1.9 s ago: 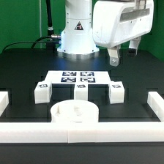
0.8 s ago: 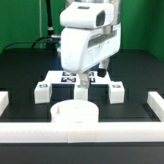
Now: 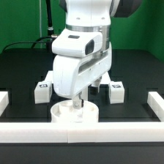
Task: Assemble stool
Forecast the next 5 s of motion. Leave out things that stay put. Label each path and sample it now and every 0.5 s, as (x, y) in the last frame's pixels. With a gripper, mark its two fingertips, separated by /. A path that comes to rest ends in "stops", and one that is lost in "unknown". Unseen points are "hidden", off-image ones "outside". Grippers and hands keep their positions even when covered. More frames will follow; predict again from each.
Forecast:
round white stool seat: (75, 114) (75, 115) (75, 114) (75, 113) (90, 113) (104, 114) (119, 114) (133, 114) (139, 114) stops
gripper: (79, 106)/(92, 95) (79, 112)/(91, 100) (81, 111)/(88, 104) (85, 108)/(85, 107) (88, 108)/(88, 107) (109, 107)/(109, 107) (123, 107)/(124, 106) (139, 108)/(139, 107) (140, 108)/(140, 103) (141, 96)/(142, 85) (119, 91)/(125, 82)

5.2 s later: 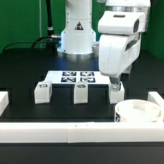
white stool leg with tags: (116, 92) (116, 92) (116, 92) (116, 92) (116, 92) (116, 92) (116, 92) (116, 92) (117, 92) (119, 88) (124, 76)
gripper: (117, 90)/(124, 81) (109, 89)/(125, 82) (104, 88)/(127, 83) (102, 90)/(129, 88) (102, 89)/(128, 87) (103, 87)/(129, 86) (103, 89)/(128, 87) (104, 95)/(130, 93) (108, 96)/(124, 95) (114, 90)/(127, 89) (118, 79)/(131, 77)

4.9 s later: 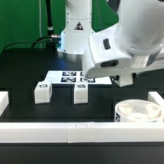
white stool leg with tags: (123, 77) (128, 75) (135, 74) (141, 74) (144, 74) (147, 75) (155, 78) (156, 84) (154, 85) stops
gripper: (118, 77)/(131, 75) (123, 78)/(137, 76) (128, 74)/(142, 72) (140, 63)/(155, 61) (140, 65)/(156, 63) (141, 67)/(157, 65) (149, 71)/outside (149, 75)/outside (146, 75)/(162, 73) (146, 74)/(162, 71) (142, 74)/(159, 72)

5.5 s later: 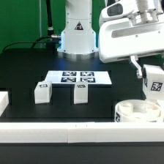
white stool leg with tags: (154, 85) (155, 86) (155, 89) (153, 89) (151, 90) (149, 90) stops
gripper: (147, 77)/(163, 74) (148, 77)/outside (147, 81)/(163, 79) (147, 81)/(162, 79) (140, 83)/outside (136, 77)/outside (138, 68)/outside (137, 70)/outside (143, 68)/outside (147, 69)/outside (152, 72)/(159, 65)

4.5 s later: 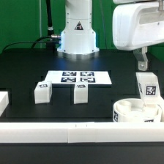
white stool leg with tags: (149, 90) (149, 90) (149, 90) (149, 90) (149, 90) (149, 91) (149, 90) (150, 89) (152, 90) (154, 91) (155, 92)
gripper: (147, 69)/outside (152, 72)/(159, 65) (156, 74)/(151, 66) (154, 80)/(148, 71) (154, 84)/(148, 75) (151, 82)/(149, 77) (148, 82)/(154, 77) (146, 81)/(157, 78) (145, 81)/(161, 79) (146, 80)/(163, 80) (150, 80)/outside

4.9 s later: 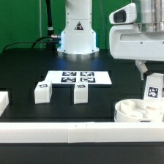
gripper: (150, 80)/outside (149, 79)/outside (142, 75)/outside (143, 75)/outside (147, 77)/outside (152, 77)/(160, 69) outside/(155, 70) outside/(146, 71) outside/(140, 76) outside/(141, 80) (160, 86)/(146, 81)

